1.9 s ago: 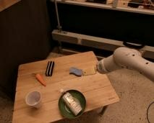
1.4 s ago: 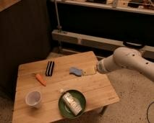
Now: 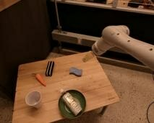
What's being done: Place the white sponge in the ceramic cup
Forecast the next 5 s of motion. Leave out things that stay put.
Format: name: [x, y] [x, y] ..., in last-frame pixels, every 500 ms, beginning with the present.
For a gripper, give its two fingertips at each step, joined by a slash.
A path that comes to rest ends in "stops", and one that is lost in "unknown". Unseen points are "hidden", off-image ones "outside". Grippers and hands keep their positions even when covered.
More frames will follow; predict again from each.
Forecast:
robot's right gripper: [84, 60]/[95, 50] [84, 60]/[92, 48] [83, 63]/[90, 50] [79, 68]/[84, 55] [76, 72]/[79, 59] [74, 76]/[78, 63] [71, 74]/[74, 62] [70, 75]/[73, 64] [71, 76]/[73, 65] [70, 75]/[72, 66] [71, 71]/[72, 69]

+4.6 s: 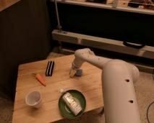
blue-gray sponge: [76, 72] [75, 71] [71, 69] [59, 71] [44, 81] [27, 93] [24, 94] [25, 95] [25, 99] [26, 99] [29, 96]
robot's right gripper: [70, 74]/[72, 67] [71, 70]/[71, 69] [65, 66]/[65, 65] [53, 69]/[53, 68] [38, 79]/[37, 78] [20, 91]/[19, 90] [19, 91]/[18, 90] [19, 92]/[18, 92] [19, 98]/[18, 97] [19, 98]/[18, 97] [24, 96]/[19, 92]

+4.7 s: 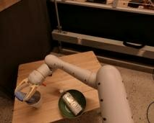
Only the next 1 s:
blue-gray sponge: [26, 98] [32, 94] [35, 92]
white cup: [34, 99] [35, 98] [37, 98]
robot's right gripper: [19, 95]/[18, 94] [30, 96]/[21, 89] [41, 94]/[26, 83]

